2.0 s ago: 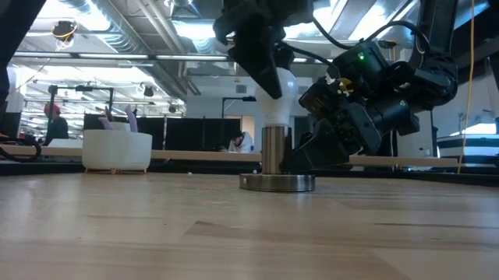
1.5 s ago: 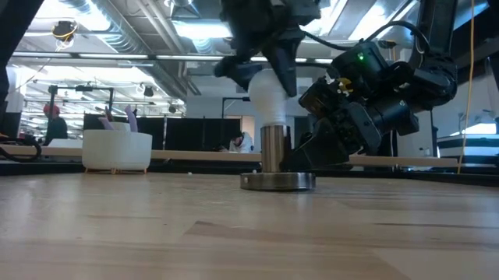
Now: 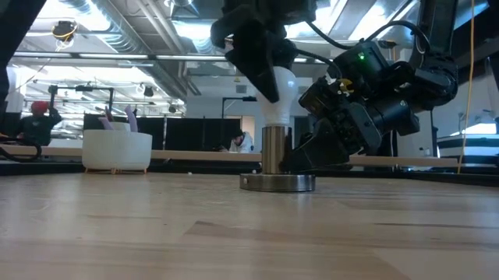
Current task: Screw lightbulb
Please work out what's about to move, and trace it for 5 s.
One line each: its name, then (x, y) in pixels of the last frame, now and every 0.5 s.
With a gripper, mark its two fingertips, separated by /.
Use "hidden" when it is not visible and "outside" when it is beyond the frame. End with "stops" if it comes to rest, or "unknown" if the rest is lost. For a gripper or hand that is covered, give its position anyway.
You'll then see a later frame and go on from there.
white lightbulb: (276, 99) (278, 97) (289, 94) (288, 93) (274, 96) (266, 98) (260, 100) (225, 117) (184, 137) (142, 157) (148, 162)
robot's left gripper: (290, 102)/(274, 101) (277, 106)/(293, 97) (289, 98)/(324, 78) (284, 99)/(315, 81) (270, 97)/(298, 83) (267, 100)/(293, 89) (250, 85)/(267, 72) (248, 110)/(264, 98) (226, 120)/(237, 117) (222, 136)/(230, 136) (229, 128)/(233, 126)
robot's right gripper: (283, 181)/(277, 183) (283, 181)/(277, 184) (284, 181)/(277, 184) (283, 181)/(277, 184) (283, 181)/(277, 184) (283, 181)/(277, 184) (284, 181)/(277, 184) (285, 181)/(278, 184) (285, 181)/(278, 184) (281, 175)/(275, 179) (297, 150)/(285, 161)

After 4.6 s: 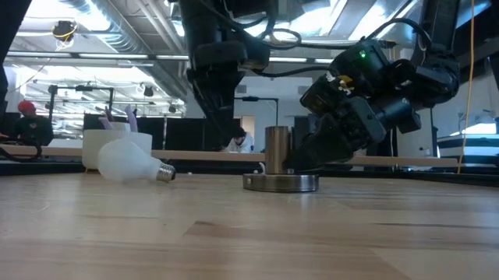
white lightbulb: (133, 161) (151, 162) (169, 163) (194, 164) (220, 165) (237, 166) (218, 165) (199, 164) (177, 164) (151, 163) (131, 163)
robot's left gripper: (223, 135)/(229, 135) (233, 122)/(237, 118) (252, 83)/(252, 70) (216, 53)/(214, 35) (184, 57)/(180, 40) (171, 62)/(168, 48) (148, 64)/(142, 46) (138, 72)/(131, 53) stops
robot's right gripper: (282, 170)/(275, 176) (301, 145)/(289, 156) (336, 95)/(326, 111) (343, 81)/(336, 95) (347, 85)/(344, 91) (363, 70)/(363, 71) (383, 69)/(383, 69) (386, 75)/(386, 75) stops

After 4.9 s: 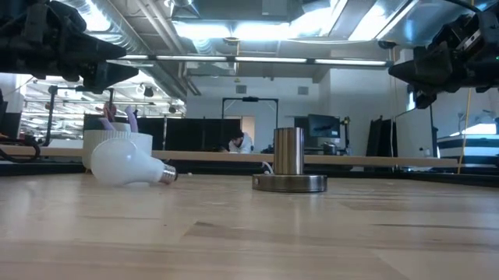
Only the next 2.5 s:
white lightbulb: (131, 163) (131, 163) (132, 163) (138, 163) (161, 163) (183, 164)

